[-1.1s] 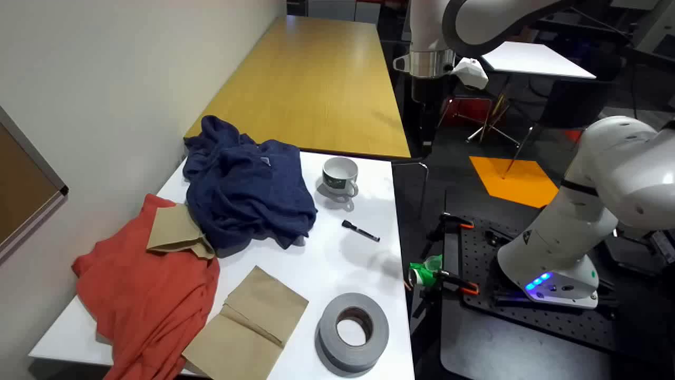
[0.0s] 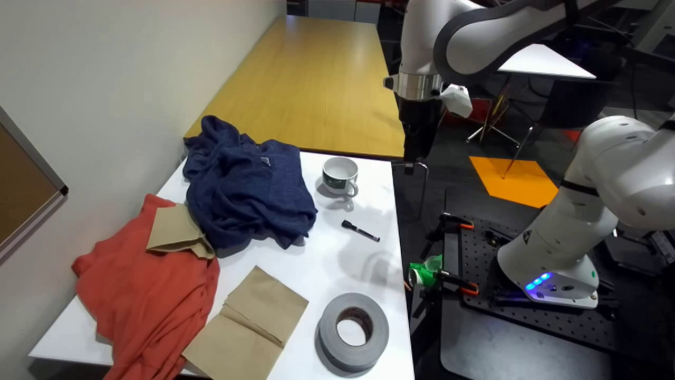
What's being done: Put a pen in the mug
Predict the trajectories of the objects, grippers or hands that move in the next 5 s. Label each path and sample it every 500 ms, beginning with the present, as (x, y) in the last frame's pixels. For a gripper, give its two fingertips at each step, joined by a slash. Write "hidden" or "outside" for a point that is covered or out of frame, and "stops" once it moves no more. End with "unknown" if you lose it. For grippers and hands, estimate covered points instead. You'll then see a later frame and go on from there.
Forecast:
black marker pen: (361, 231) (361, 231) (361, 231) (361, 231) (361, 231) (361, 231) (361, 231) (355, 217) (346, 185) (344, 157) (340, 144)
gripper: (410, 156)/(408, 173) (393, 182)/(385, 199) (382, 201)/(372, 219) (375, 211)/(362, 230) (371, 216)/(358, 235) (366, 222)/(357, 234) (362, 227)/(360, 230) (357, 220)/(356, 222) (346, 182)/(344, 183) (345, 152)/(342, 153) (341, 141)/(338, 141)

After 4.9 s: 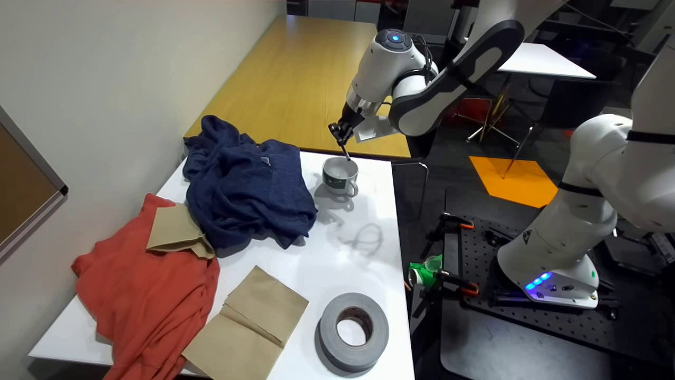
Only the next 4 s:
black marker pen: (341, 144) (339, 146) (338, 148) (336, 150) (336, 157) (336, 163) (335, 169) stops
gripper: (342, 142)/(339, 143) (338, 139)/(335, 140) (335, 142)/(332, 143) (339, 148)/(336, 149) (342, 154)/(340, 154) (348, 153)/(334, 157) (353, 151)/(328, 157) (349, 143)/(323, 148) (348, 136)/(321, 141)

